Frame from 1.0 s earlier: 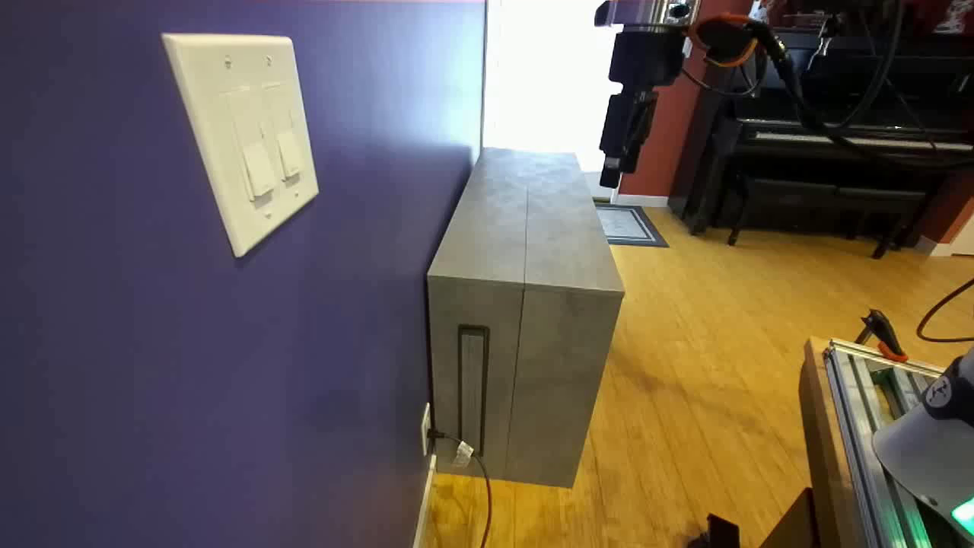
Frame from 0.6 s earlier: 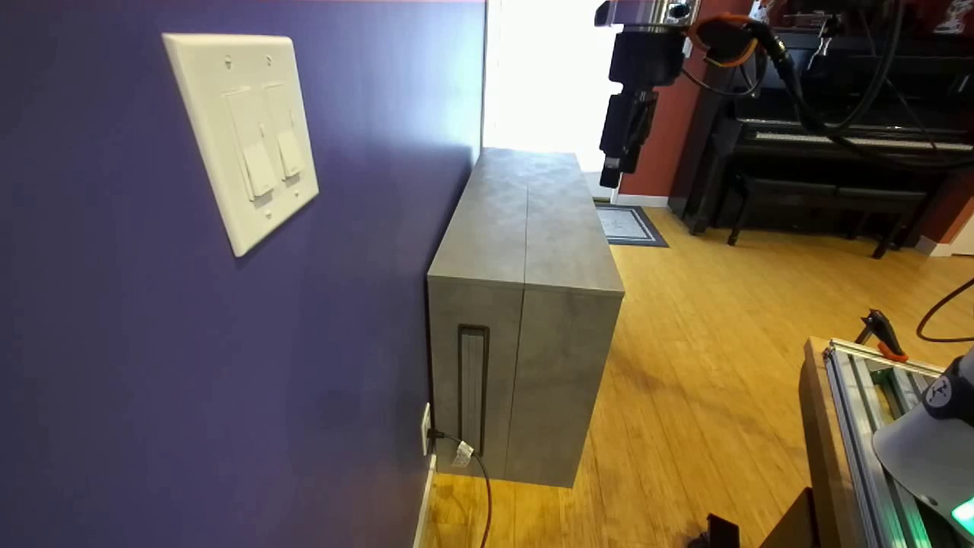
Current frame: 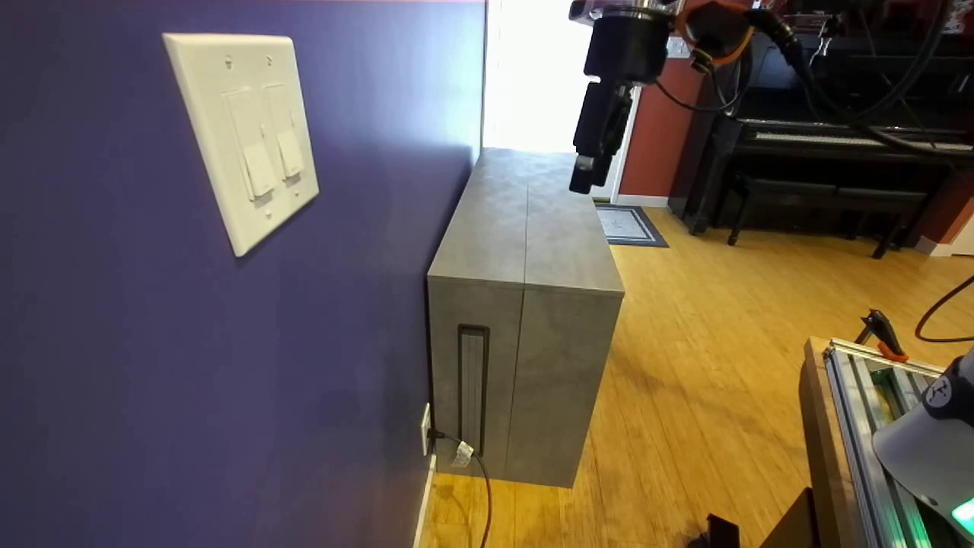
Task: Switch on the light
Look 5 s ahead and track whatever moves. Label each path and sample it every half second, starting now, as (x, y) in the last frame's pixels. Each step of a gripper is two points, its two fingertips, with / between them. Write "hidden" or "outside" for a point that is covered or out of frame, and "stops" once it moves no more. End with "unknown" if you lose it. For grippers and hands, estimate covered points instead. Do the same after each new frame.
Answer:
gripper: (594, 184)/(578, 192) (524, 196)/(494, 164) (470, 219)/(417, 164) (469, 219)/(417, 165) (429, 215)/(364, 144) (374, 208)/(297, 119) (354, 214)/(274, 125) (346, 215)/(265, 125) (346, 217)/(265, 128) (347, 220)/(266, 133) (350, 230)/(269, 147)

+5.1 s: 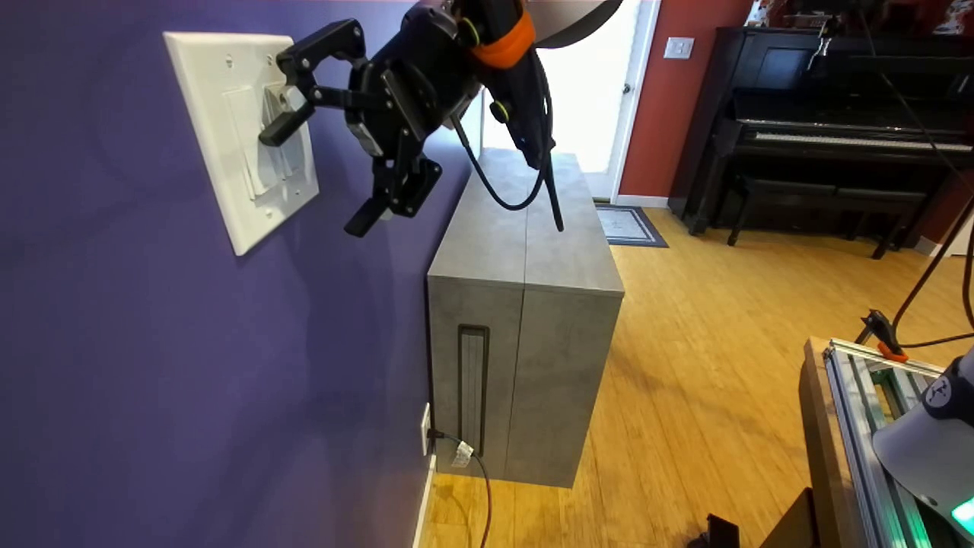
gripper: (351, 235)/(270, 153) (351, 237)/(271, 155) (356, 229)/(272, 143) (363, 213)/(276, 120) (363, 213)/(276, 120) (357, 214)/(270, 118) (355, 223)/(268, 129) (355, 224)/(268, 129) (357, 229)/(270, 137) (358, 234)/(271, 144) (359, 240)/(273, 152)

